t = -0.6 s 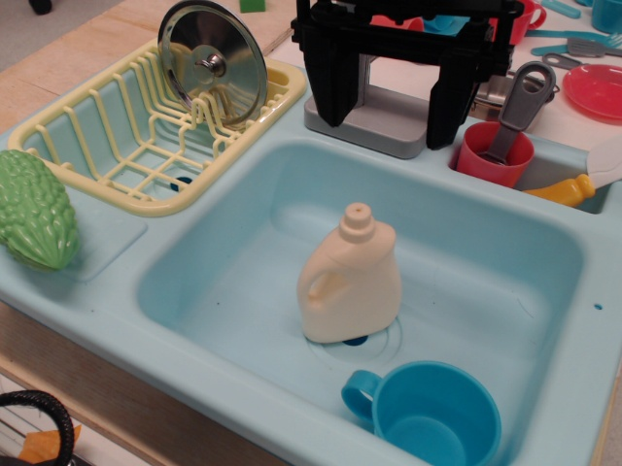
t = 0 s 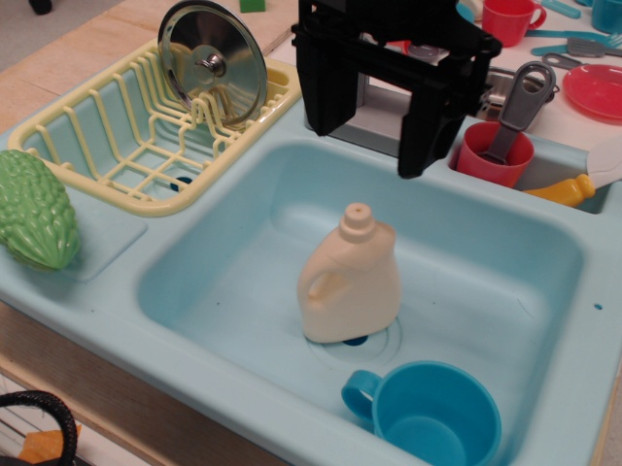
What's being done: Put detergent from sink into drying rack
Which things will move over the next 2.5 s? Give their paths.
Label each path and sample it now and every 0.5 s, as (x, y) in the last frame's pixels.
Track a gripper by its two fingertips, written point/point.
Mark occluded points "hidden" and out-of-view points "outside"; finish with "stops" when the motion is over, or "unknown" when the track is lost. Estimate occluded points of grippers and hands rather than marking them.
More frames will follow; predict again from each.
cream detergent bottle: (351, 282) (351, 282) (351, 282) (342, 259) (295, 141) (206, 21)
black robot gripper: (328, 131)/(413, 175) (329, 154)/(377, 218) (336, 201)/(377, 252) (329, 219)/(363, 257) (294, 100)/(329, 139) (201, 0)/(237, 17)

